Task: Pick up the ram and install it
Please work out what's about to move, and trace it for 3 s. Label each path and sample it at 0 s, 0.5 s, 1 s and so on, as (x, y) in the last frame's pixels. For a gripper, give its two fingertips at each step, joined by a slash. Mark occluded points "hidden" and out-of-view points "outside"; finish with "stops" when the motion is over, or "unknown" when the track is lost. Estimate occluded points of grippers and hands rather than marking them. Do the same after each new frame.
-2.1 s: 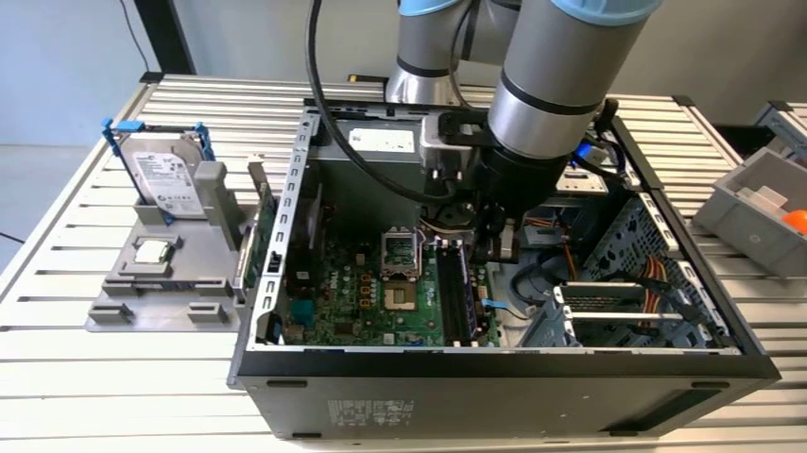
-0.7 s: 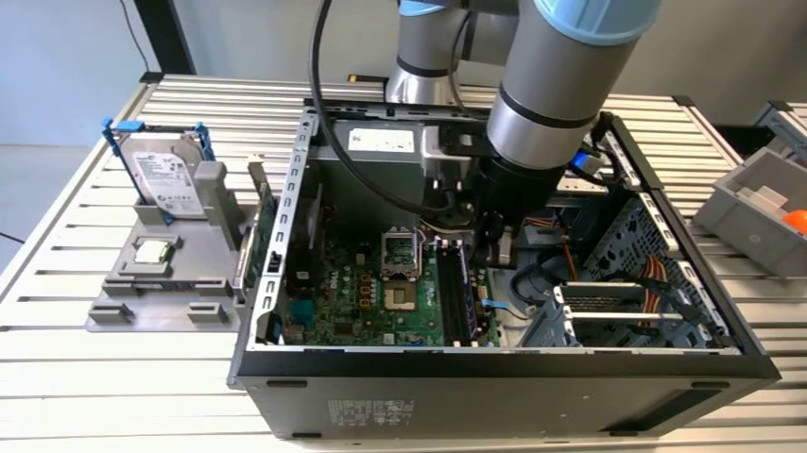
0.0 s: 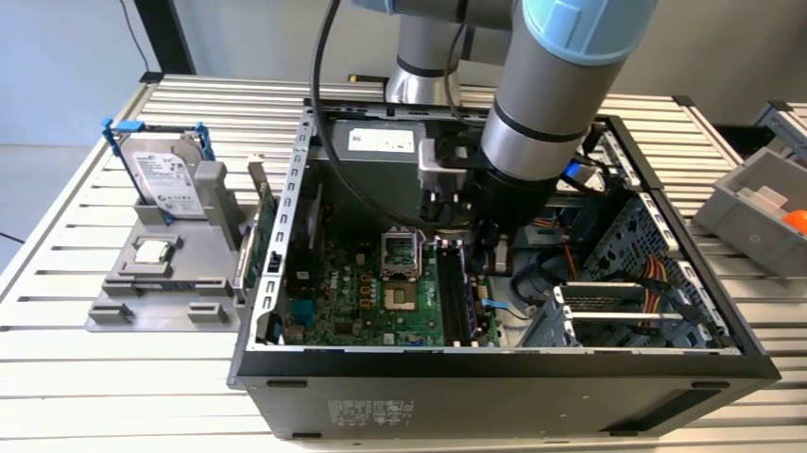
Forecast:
gripper: (472, 269)/(472, 269) (470, 274)/(470, 274) (468, 278)/(468, 278) (467, 281)/(467, 281) (470, 272)/(470, 272) (474, 261)/(474, 261) (478, 252)/(478, 252)

